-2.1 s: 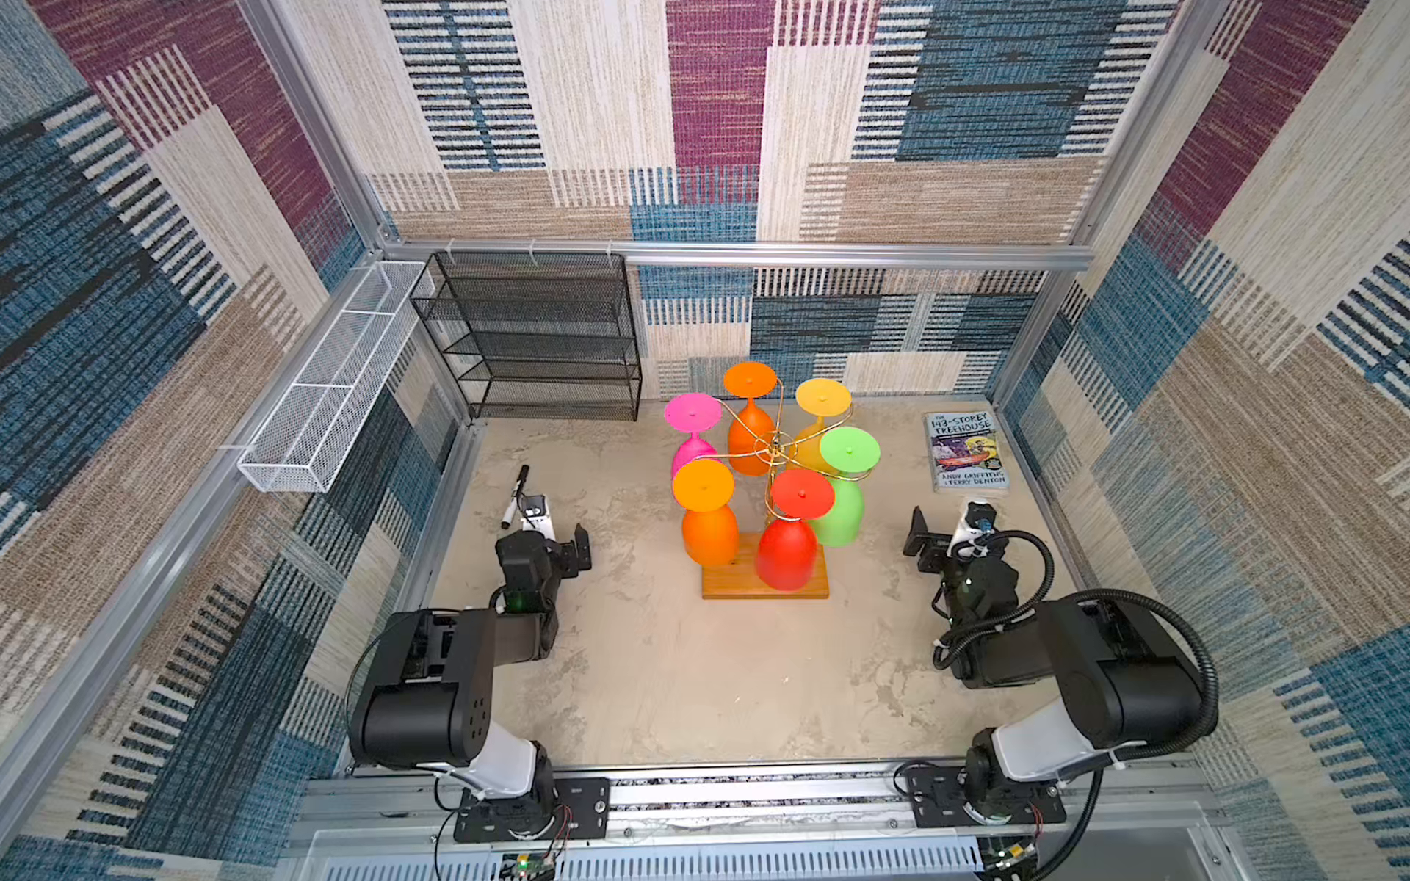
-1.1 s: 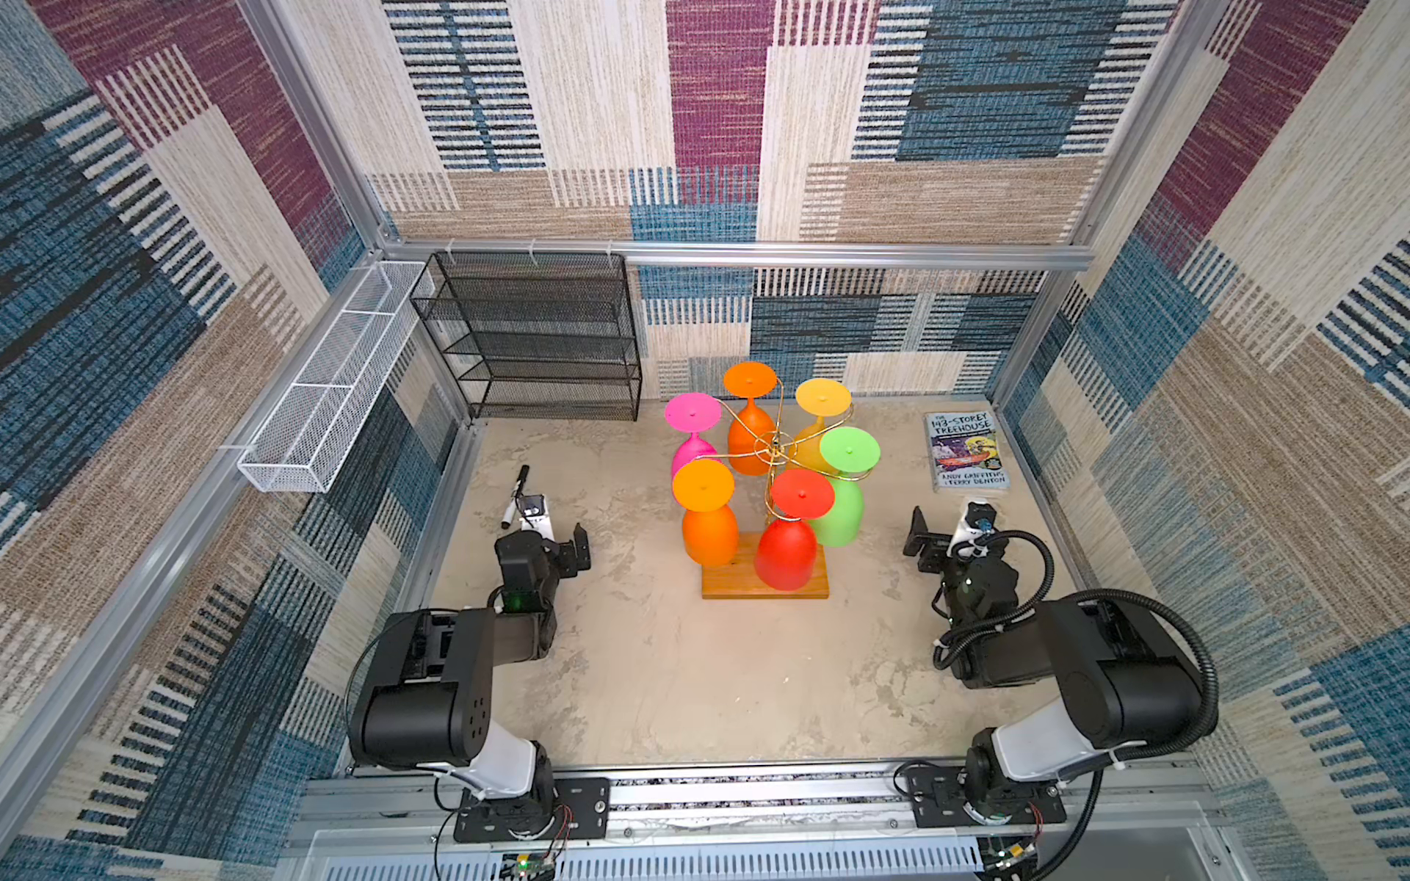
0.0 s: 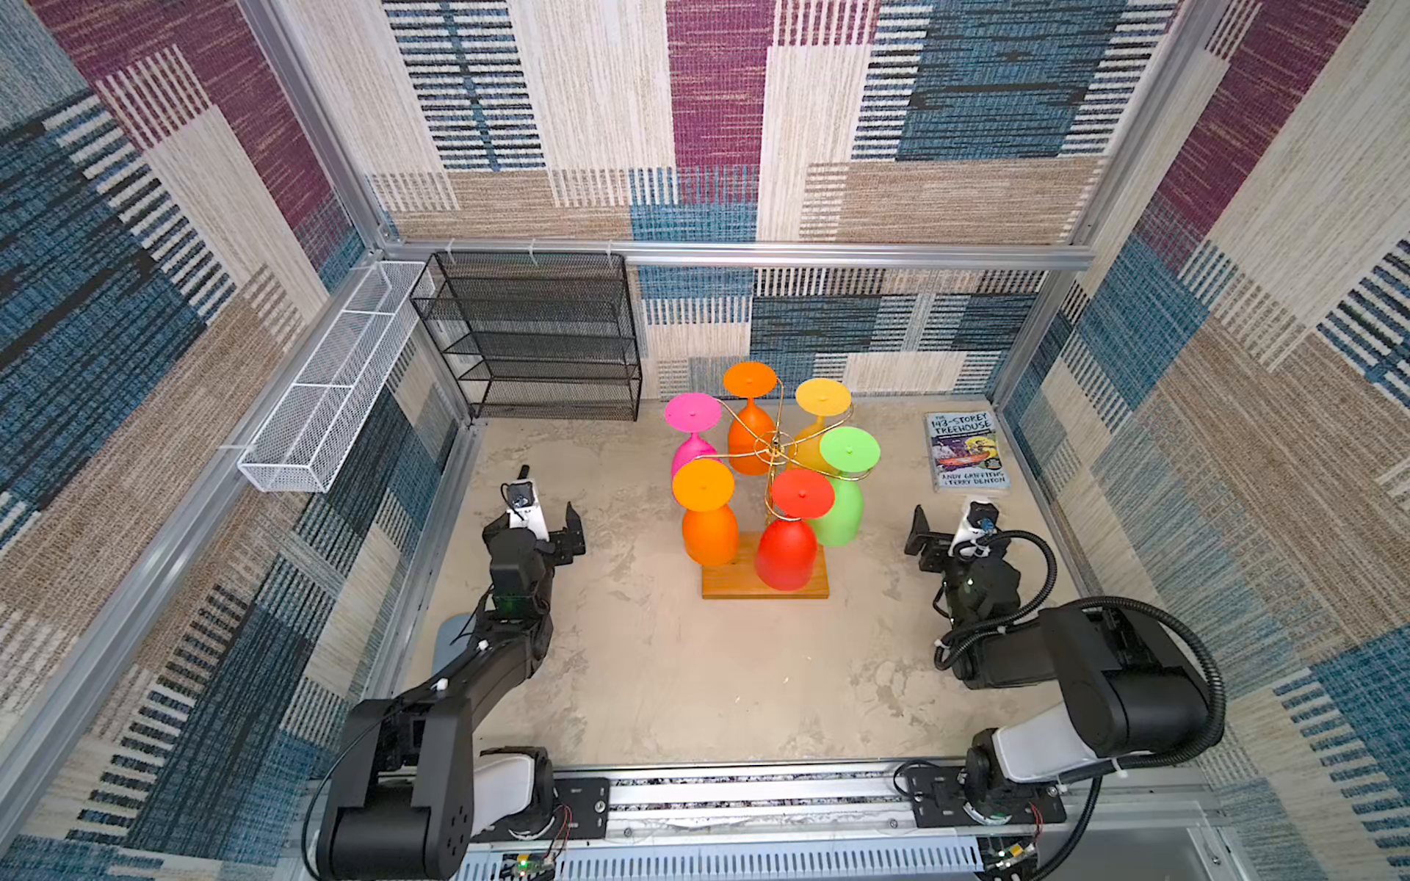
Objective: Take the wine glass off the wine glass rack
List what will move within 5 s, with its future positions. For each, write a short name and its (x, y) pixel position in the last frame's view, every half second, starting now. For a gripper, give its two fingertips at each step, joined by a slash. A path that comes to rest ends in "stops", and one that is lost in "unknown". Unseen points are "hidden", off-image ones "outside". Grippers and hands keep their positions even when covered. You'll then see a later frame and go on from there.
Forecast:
yellow wine glass: (813, 432) (813, 432) (813, 432) (813, 432) (813, 432) (814, 431) (817, 425) (818, 416) (819, 409) (825, 406) (838, 413)
robot's left gripper: (511, 513)/(568, 506) (507, 465)/(565, 450) (545, 471)/(596, 460) (559, 477)/(610, 469) stops
robot's right gripper: (920, 508)/(979, 515) (954, 417)/(1017, 427) (890, 341)/(916, 349) (839, 376)/(858, 385) (831, 381)/(847, 388) (832, 387)/(844, 391) (834, 390)/(841, 393) (836, 395)/(837, 396) (838, 387)/(838, 388) (848, 386)/(848, 387) (865, 393)/(865, 394)

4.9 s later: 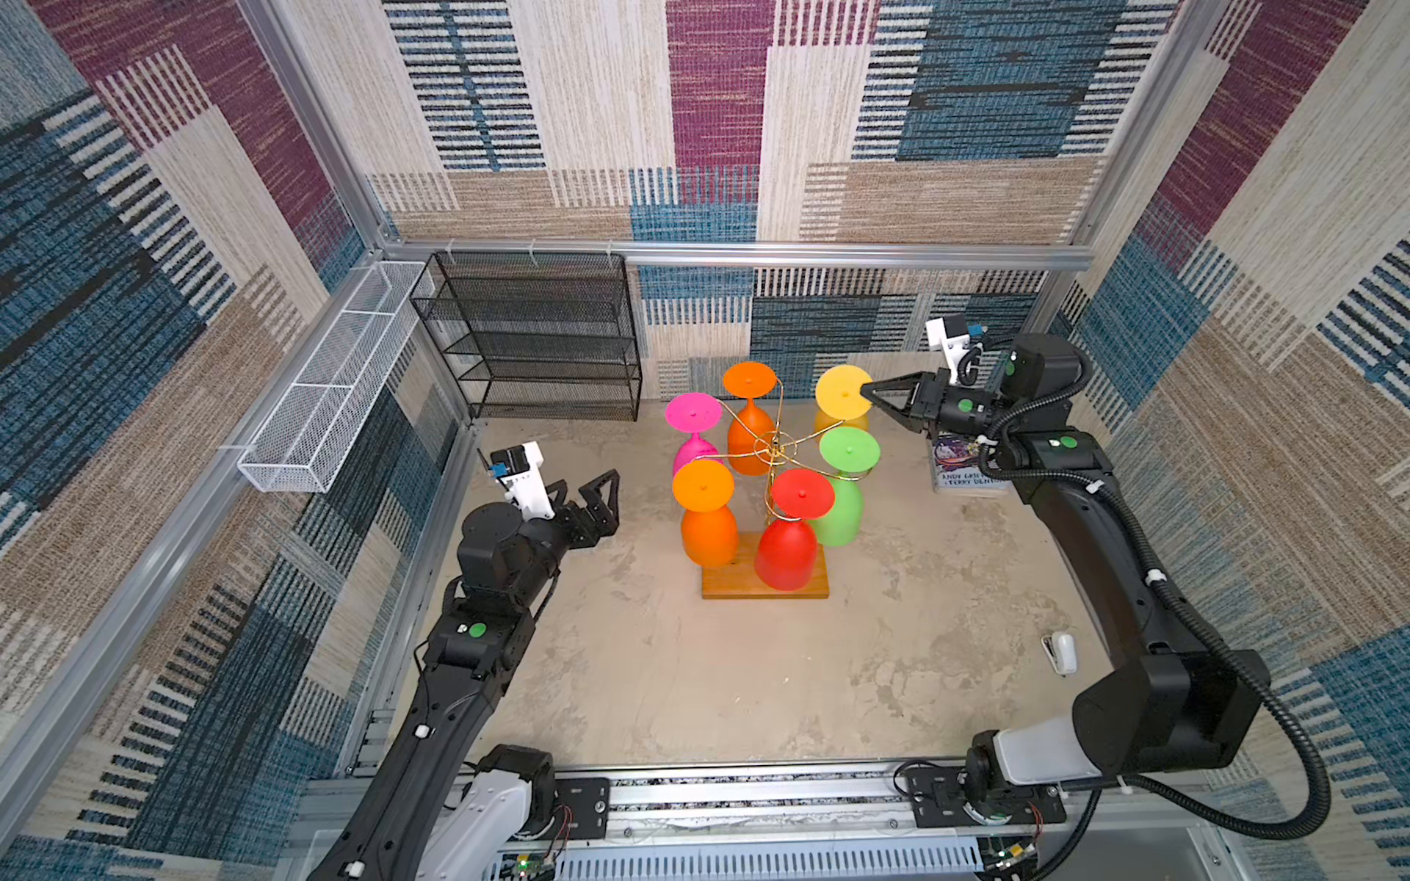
yellow wine glass: (839, 410) (835, 425) (813, 409) (822, 384) (868, 350) (875, 326) (788, 373) (776, 387) (772, 391) stops
robot's left gripper: (567, 483)/(616, 474) (568, 483)/(617, 474) (567, 483)/(616, 474) (565, 482)/(614, 473) (571, 465)/(619, 463) (653, 375)/(677, 396) (705, 359)/(699, 391) (736, 381)/(726, 417) (735, 397)/(730, 415) (737, 414)/(736, 417) (736, 419)/(735, 421)
robot's right gripper: (864, 389)/(864, 390) (858, 405)/(858, 406) (827, 399)/(828, 399) (828, 362)/(828, 363) (898, 336)/(898, 337) (921, 339)/(920, 338) (861, 388)/(860, 387) (844, 396)/(843, 395) (861, 396)/(859, 395) (871, 379)/(852, 383) (938, 363)/(908, 370)

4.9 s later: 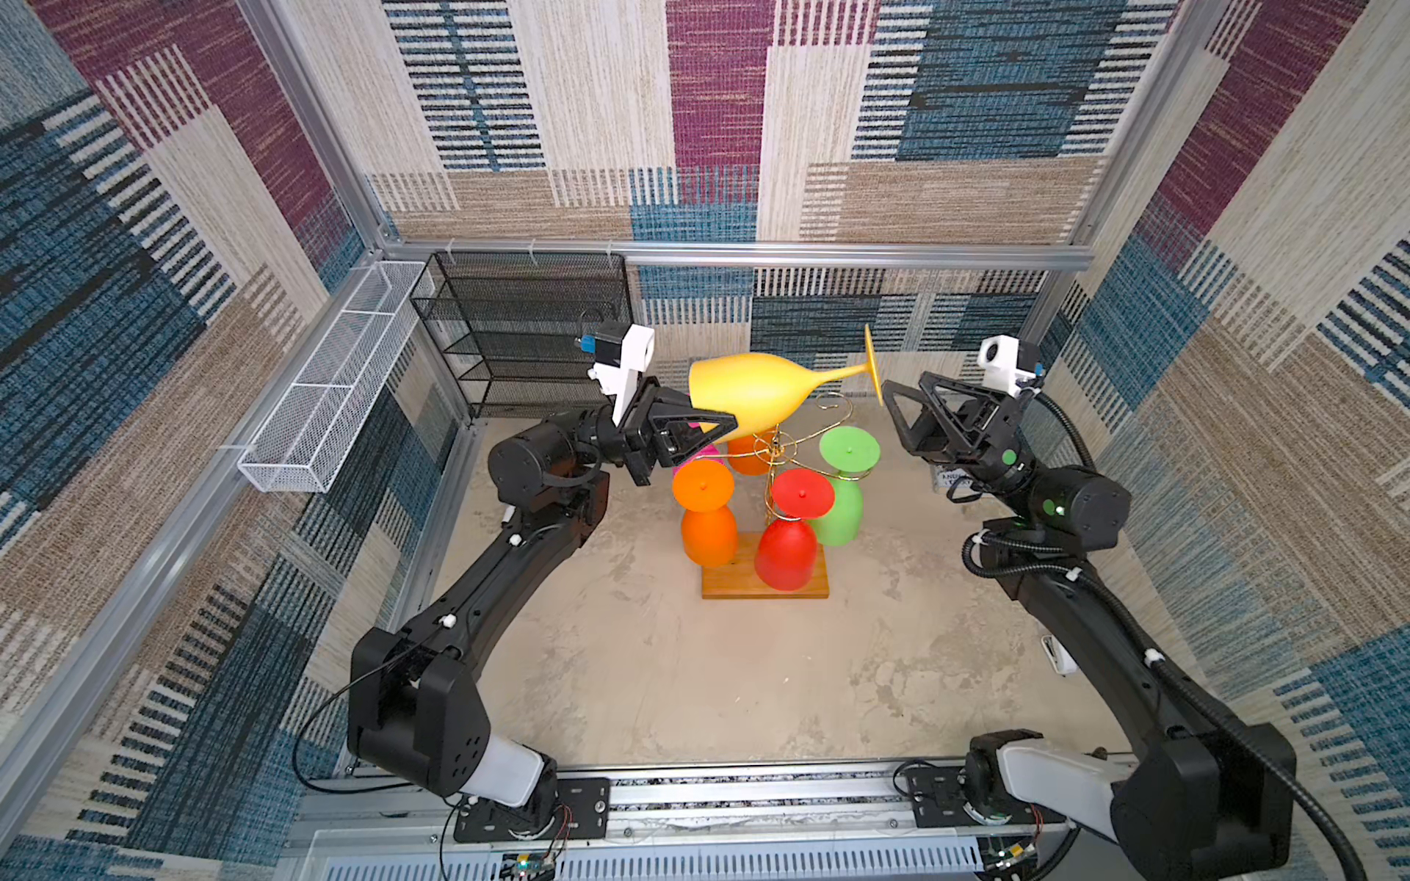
yellow wine glass: (762, 390) (771, 390) (844, 447) (820, 614) hidden (765, 652) stops
robot's left gripper: (736, 418)/(735, 421) (743, 418)/(742, 421) (811, 481)/(811, 485) (799, 632)/(800, 635) (774, 672)/(774, 675) (771, 682)/(771, 685) (770, 660)/(775, 691) (746, 620)/(753, 660) (701, 538)/(725, 583) (695, 521)/(724, 564) (693, 521)/(721, 564)
robot's right gripper: (924, 377)/(886, 385) (958, 365)/(983, 378) (950, 385)/(989, 401) (956, 402)/(1005, 421) (941, 411)/(988, 429) (932, 415)/(978, 433) (926, 413)/(970, 431) (896, 415)/(927, 427) (873, 435)/(888, 445) (869, 437)/(877, 444) (864, 436)/(868, 439)

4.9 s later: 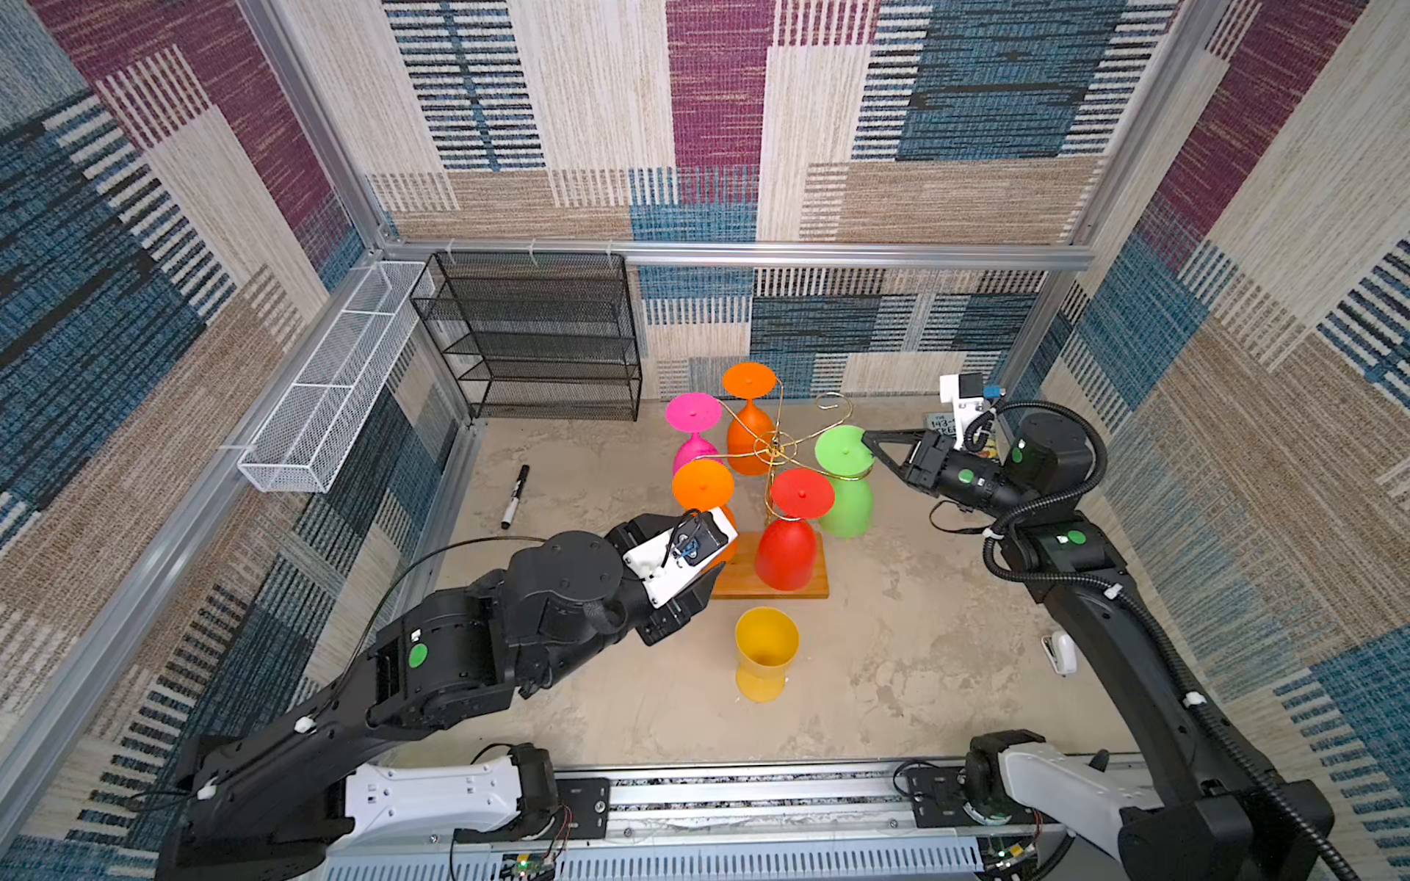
green wine glass: (844, 480) (844, 470) (846, 464) (852, 470) (852, 480) (841, 483) (839, 468) (859, 452) (903, 425) (927, 399) (865, 405)
robot's left gripper: (693, 521)/(722, 564) (692, 521)/(721, 565) (692, 523)/(720, 566) (687, 526)/(715, 569) (687, 528)/(714, 571) (690, 529)/(717, 572) (686, 530)/(713, 573) (688, 529)/(715, 572) (695, 517)/(723, 558) (730, 426)/(754, 458) (738, 357)/(734, 373)
robot's right gripper: (864, 436)/(868, 440) (863, 435)/(864, 436) (863, 432)/(864, 432) (876, 435)/(876, 436) (876, 454)/(876, 455) (862, 453)/(862, 454) (852, 435)/(852, 435) (868, 413)/(868, 413) (930, 407)/(930, 408) (978, 381)/(978, 381) (933, 405)/(932, 404)

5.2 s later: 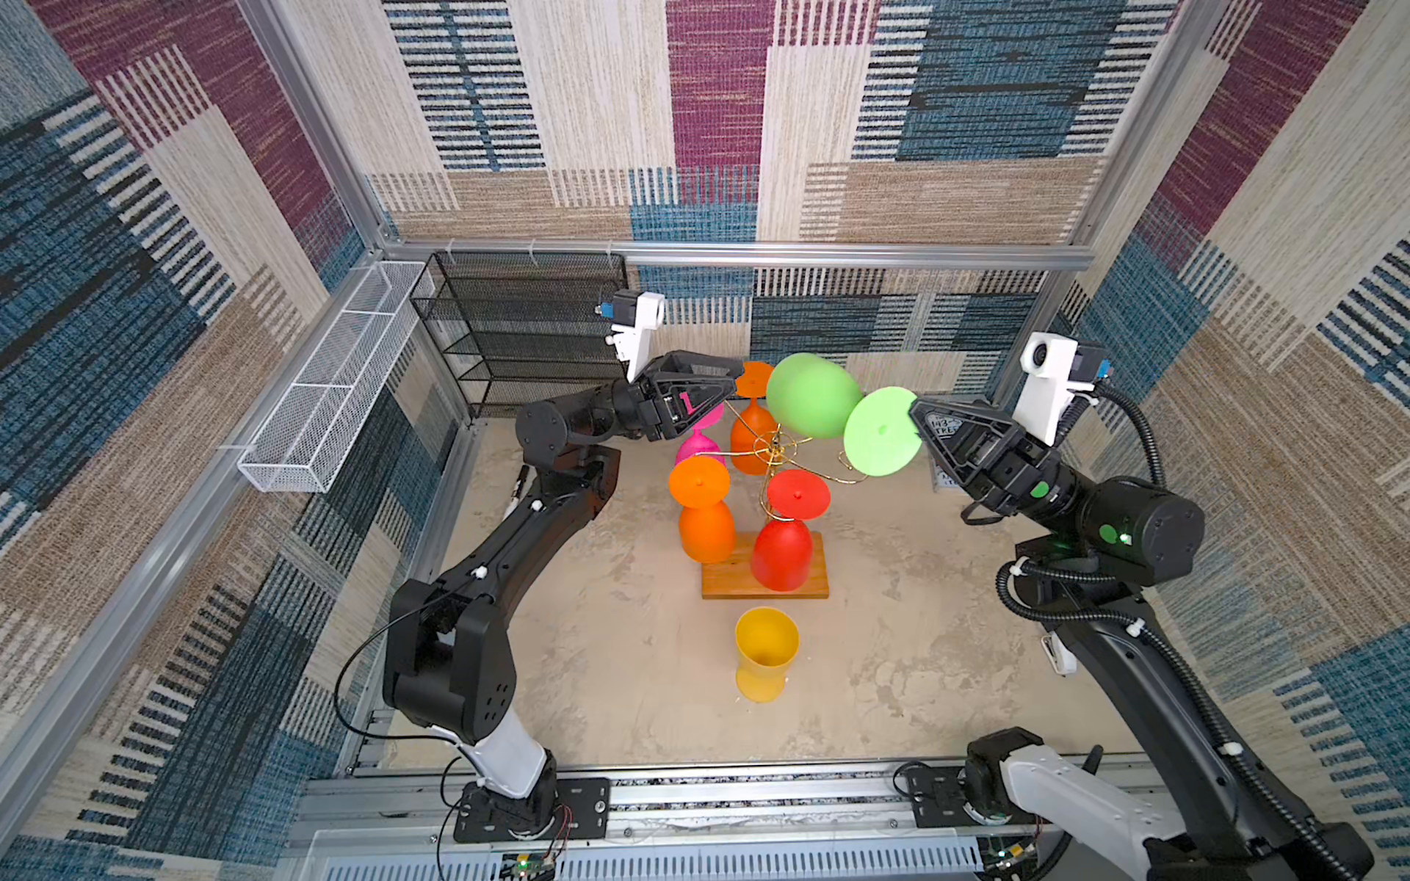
green wine glass: (839, 410) (808, 396) (793, 391) (783, 387) (762, 380) (757, 378) (718, 399) (621, 465) (624, 562) (658, 621) (669, 636)
robot's left gripper: (741, 366)/(733, 384) (747, 378)/(738, 396) (746, 384)/(739, 398) (737, 395)/(735, 400) (728, 396)/(727, 398) (733, 393)/(732, 395) (678, 418)/(679, 420) (594, 478)/(597, 479) (630, 578)/(633, 579) (664, 635)/(667, 636) (680, 651)/(682, 653)
robot's right gripper: (915, 405)/(913, 404) (886, 391)/(885, 390) (880, 382)/(878, 381) (896, 371)/(888, 369) (939, 381)/(902, 376) (995, 370)/(994, 367) (992, 392)/(1018, 403) (975, 394)/(1004, 407) (954, 402)/(983, 415) (940, 406)/(968, 420) (936, 410)/(964, 423)

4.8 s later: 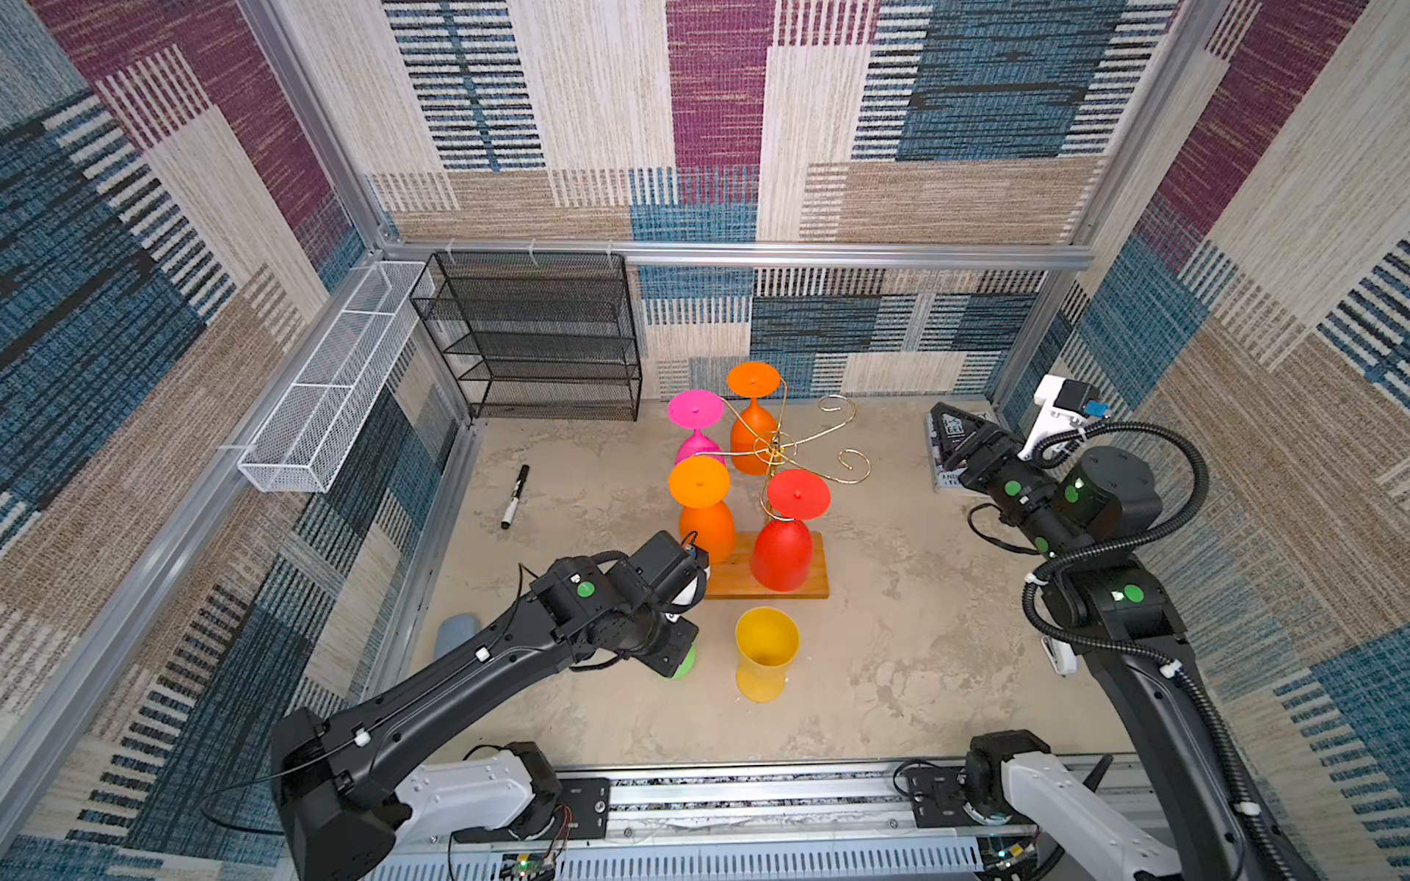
robot's left gripper: (675, 644)/(677, 646) (686, 654)/(689, 656) (687, 643)/(704, 655) (656, 591)/(676, 604) (618, 505)/(652, 519) (625, 475)/(661, 489) (630, 472)/(665, 485) (633, 475)/(667, 489) (629, 478)/(663, 491) stops
robot's right gripper: (937, 407)/(965, 420) (936, 409)/(965, 422) (923, 411)/(948, 423) (885, 434)/(895, 443) (856, 490)/(863, 497) (829, 500)/(835, 509) (822, 490)/(827, 498) stops

